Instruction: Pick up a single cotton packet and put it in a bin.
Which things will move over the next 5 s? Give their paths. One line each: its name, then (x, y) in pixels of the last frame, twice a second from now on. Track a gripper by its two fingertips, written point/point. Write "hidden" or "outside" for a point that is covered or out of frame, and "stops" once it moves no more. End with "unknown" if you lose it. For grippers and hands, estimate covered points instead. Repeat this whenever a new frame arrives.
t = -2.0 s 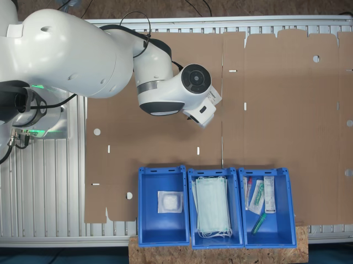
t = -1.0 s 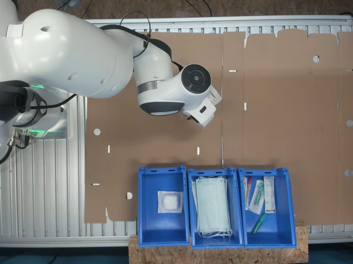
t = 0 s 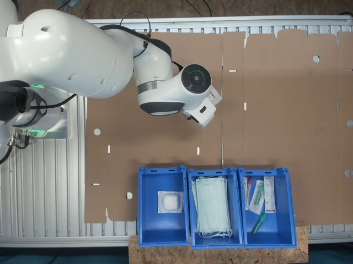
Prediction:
gripper: (190, 118)/(173, 103) (190, 118)/(173, 103) (190, 118)/(173, 103) (190, 118)/(173, 103) (190, 118)/(173, 103) (190, 119)/(173, 103) (190, 120)/(173, 104) (193, 118)/(176, 102) (197, 110)/(179, 94) (208, 101)/(187, 84) (219, 98)/(198, 81)

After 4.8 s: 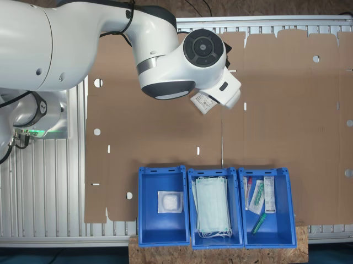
gripper: (216, 98)/(194, 82) (220, 98)/(199, 82) (220, 99)/(198, 82) (223, 98)/(202, 81) (218, 100)/(199, 82) (213, 102)/(197, 84) (213, 104)/(198, 86) (209, 109)/(194, 91) (209, 112)/(195, 94) stops

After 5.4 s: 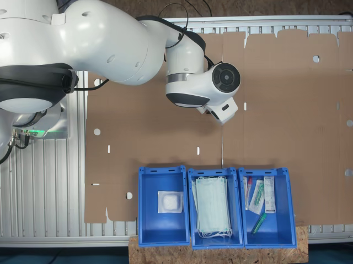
gripper: (209, 113)/(195, 95) (209, 113)/(195, 95) (209, 113)/(195, 95) (206, 109)/(197, 98) (203, 105)/(201, 102) (203, 105)/(201, 102) (203, 105)/(201, 102) (207, 103)/(205, 100) (216, 103)/(214, 101) (210, 142)/(208, 139) (186, 182)/(184, 179)

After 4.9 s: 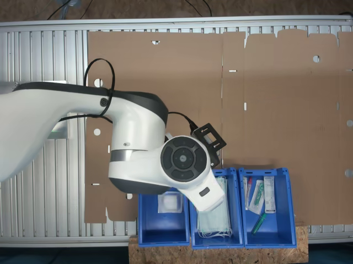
gripper: (191, 176)/(189, 173) (168, 201)/(166, 198) (163, 208)/(161, 204) (163, 208)/(161, 205) (162, 209)/(160, 205) (161, 210)/(159, 207) (164, 216)/(156, 201) (167, 222)/(153, 195) stops

